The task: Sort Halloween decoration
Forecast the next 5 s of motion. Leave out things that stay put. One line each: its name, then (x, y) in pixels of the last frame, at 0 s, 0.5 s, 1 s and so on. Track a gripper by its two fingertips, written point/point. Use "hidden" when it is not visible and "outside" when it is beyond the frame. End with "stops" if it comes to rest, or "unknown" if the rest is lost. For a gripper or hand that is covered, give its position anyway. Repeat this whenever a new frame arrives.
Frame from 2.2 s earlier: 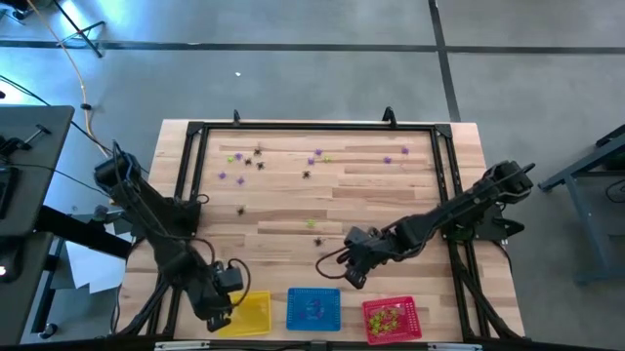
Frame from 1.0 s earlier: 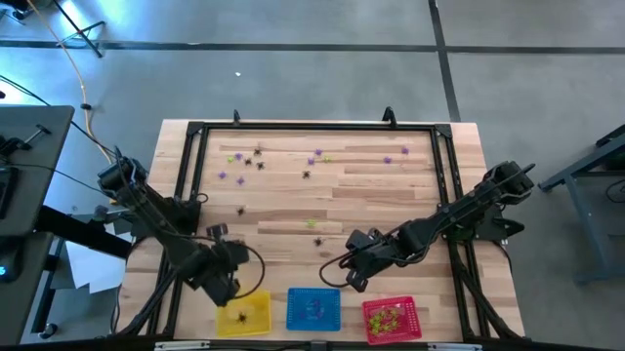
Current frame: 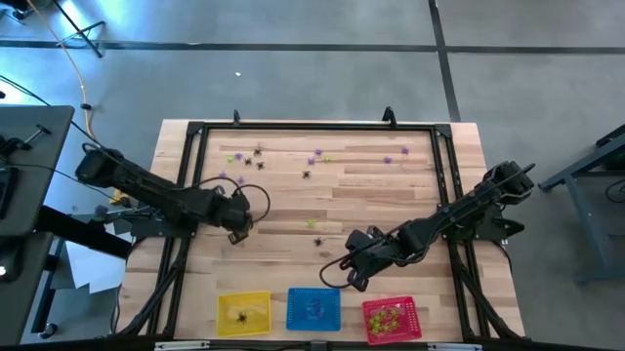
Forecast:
robot's left gripper: (236, 213)/(237, 217) (239, 210)/(241, 213) (240, 212)/(242, 215) (238, 216)/(238, 216) (240, 224)/(240, 224) (242, 236)/(242, 236) (239, 235)/(241, 242) (243, 223)/(245, 231) (242, 229)/(243, 231) (248, 227)/(248, 227) (251, 261)/(251, 261)

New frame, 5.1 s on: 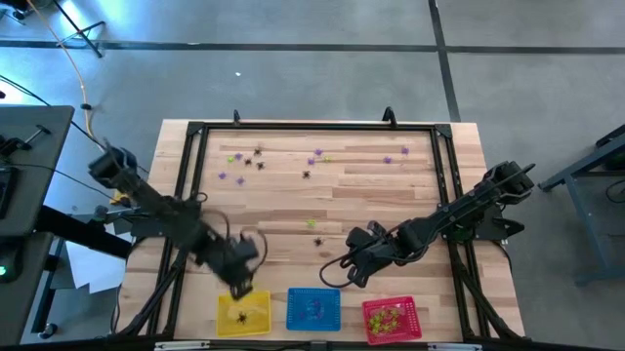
robot's left gripper: (251, 278)/(251, 278) (240, 315)/(240, 315) (242, 305)/(243, 308) (251, 292)/(252, 298) (257, 218)/(259, 223) (261, 184)/(264, 188) (255, 170)/(262, 177) (255, 160)/(263, 168) (259, 166)/(267, 173) (259, 164)/(265, 169) (258, 166)/(259, 167)

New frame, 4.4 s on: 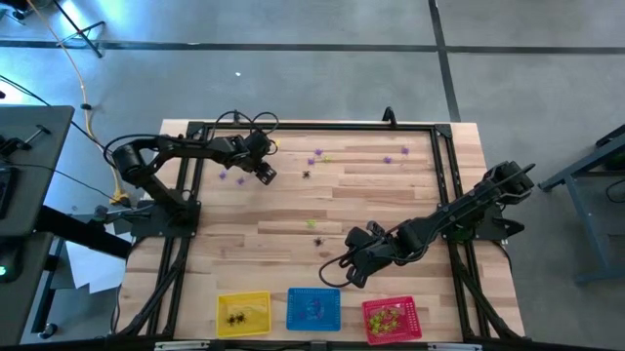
black toy spider: hidden hidden hidden hidden hidden (253, 260) hidden hidden hidden (237, 309) (237, 309)
robot's left gripper: (258, 164)/(266, 170) (259, 166)/(260, 166) (258, 167)/(258, 167) (261, 168)/(261, 168) (261, 199)/(261, 199) (252, 262)/(252, 262) (235, 312)/(235, 312) (235, 311)/(236, 312) (237, 287)/(239, 291) (255, 222)/(257, 226) (249, 195)/(253, 201)

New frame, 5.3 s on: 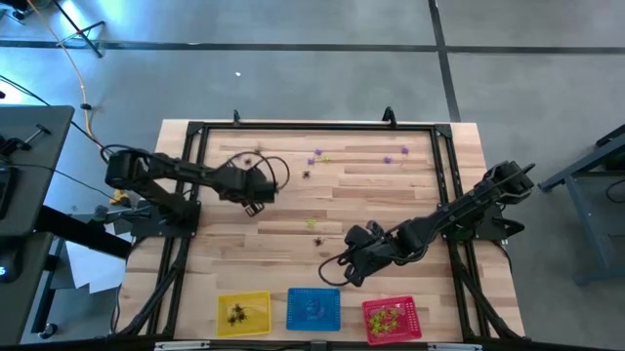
purple toy spider: hidden hidden hidden hidden hidden hidden hidden (287, 285) (295, 294) (304, 305) (309, 312)
robot's left gripper: (240, 182)/(247, 191) (240, 178)/(246, 186) (239, 181)/(246, 187) (241, 184)/(245, 187) (245, 184)/(245, 184) (251, 182)/(251, 182) (266, 190)/(266, 190) (288, 268)/(288, 268) (297, 314)/(297, 314) (310, 301)/(310, 301) (312, 295)/(312, 299)

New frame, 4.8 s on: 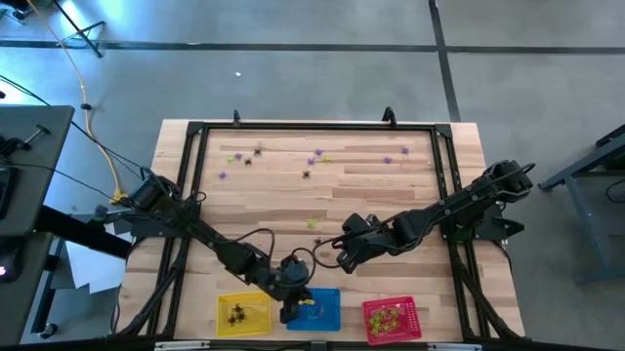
robot's left gripper: (311, 296)/(311, 298) (312, 293)/(313, 303) (299, 276)/(302, 286) (253, 216)/(262, 226) (228, 178)/(239, 182) (220, 168)/(230, 171) (221, 173)/(231, 175) (221, 177)/(230, 179) (227, 178)/(228, 178) (235, 177)/(235, 177) (273, 213)/(273, 213)

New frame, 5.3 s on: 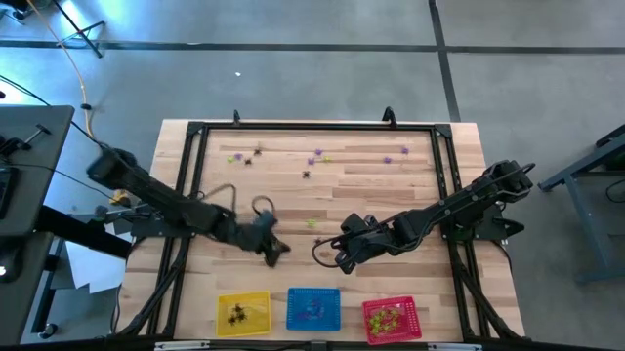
purple toy spider: (289, 250) (303, 304) (309, 322) (305, 317) stops
green toy spider: (311, 223) (311, 223) (311, 223) (311, 223) (311, 223) (311, 223) hidden hidden hidden hidden (313, 237)
robot's left gripper: (290, 249)/(290, 249) (308, 303)/(308, 303) (304, 311)/(305, 316) (304, 301)/(306, 311) (292, 263)/(295, 272) (294, 224)/(298, 232) (310, 207)/(314, 215) (309, 214)/(314, 223) (307, 217)/(310, 223) (308, 221)/(308, 221) (310, 229)/(310, 229)

